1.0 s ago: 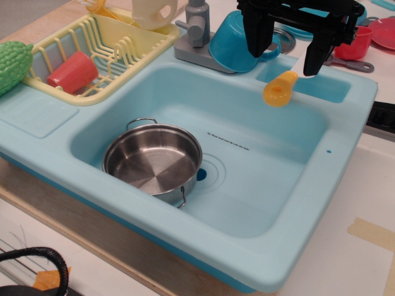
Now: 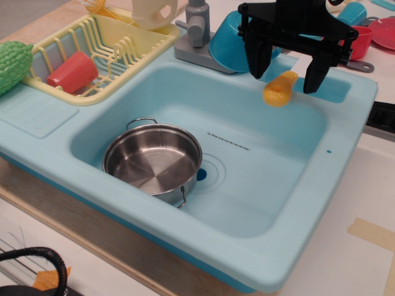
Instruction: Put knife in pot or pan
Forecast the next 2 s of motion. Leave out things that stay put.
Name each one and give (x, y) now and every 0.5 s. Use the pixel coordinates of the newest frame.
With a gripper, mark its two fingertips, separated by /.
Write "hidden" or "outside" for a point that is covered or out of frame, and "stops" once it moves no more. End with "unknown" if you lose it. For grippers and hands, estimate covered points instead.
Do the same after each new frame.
toy knife with yellow handle: (297, 69) (297, 69) (291, 67) (256, 78) (235, 84)
black robot gripper: (257, 78)/(308, 92) (255, 89)/(299, 101) (254, 92)/(285, 102) (213, 107)/(244, 118) (189, 115)/(219, 128)

